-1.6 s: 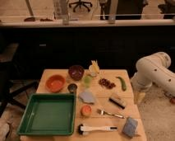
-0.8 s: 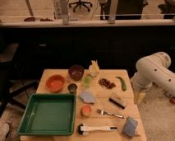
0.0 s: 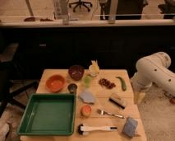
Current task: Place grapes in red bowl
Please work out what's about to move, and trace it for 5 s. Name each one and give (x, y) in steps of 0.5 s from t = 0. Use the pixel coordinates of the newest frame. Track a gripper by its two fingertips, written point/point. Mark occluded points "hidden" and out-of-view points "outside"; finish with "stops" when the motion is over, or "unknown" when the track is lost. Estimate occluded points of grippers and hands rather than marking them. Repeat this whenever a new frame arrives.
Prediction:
robot's right gripper: (135, 102)/(130, 83) (135, 102)/(130, 83) (135, 102)/(130, 83) (132, 101)/(129, 82) (122, 96)/(124, 79) (121, 95)/(124, 79) (118, 94)/(122, 80) (111, 88)/(119, 79) (107, 87)/(118, 79) (107, 87)/(118, 78) (103, 89)/(112, 78)

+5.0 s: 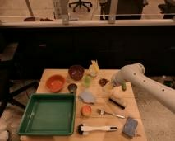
bunch of dark red grapes: (107, 84) (107, 84) (107, 84) (107, 84) (107, 84) (107, 84) (107, 84) (107, 83) (108, 82) (109, 80) (111, 76)
robot's right gripper: (103, 89)/(112, 78) (103, 88)/(112, 77) (102, 87)/(111, 77) (102, 87)/(110, 77) (103, 88)/(111, 78) (105, 89)/(113, 79) (107, 90)/(115, 80) (110, 88)/(114, 83) (111, 85)/(112, 84) (112, 81)/(112, 80) (114, 77)/(115, 76)

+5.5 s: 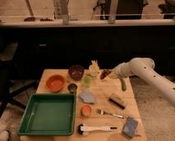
bunch of dark red grapes: (106, 74) (98, 73) (88, 73) (81, 74) (80, 73) (79, 71) (76, 68) (71, 68) (68, 68) (64, 69) (61, 70)
robot's right gripper: (110, 74)/(110, 73) (102, 72)/(102, 71) (91, 72)/(92, 71) (85, 71)/(85, 70) (85, 71)/(85, 70) (84, 67)/(84, 66) (80, 65)/(80, 64) (73, 65)/(73, 64) (69, 65)/(69, 64) (65, 66)/(65, 65) (62, 68)/(62, 67)

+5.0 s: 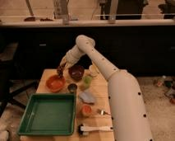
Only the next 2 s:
bunch of dark red grapes: (61, 70) (59, 72) (57, 73) (55, 73) (54, 72)
robot's right gripper: (62, 68)/(62, 67) (61, 69)/(60, 68) (59, 69)/(59, 68) (56, 70)/(55, 69) (55, 70)/(55, 69)

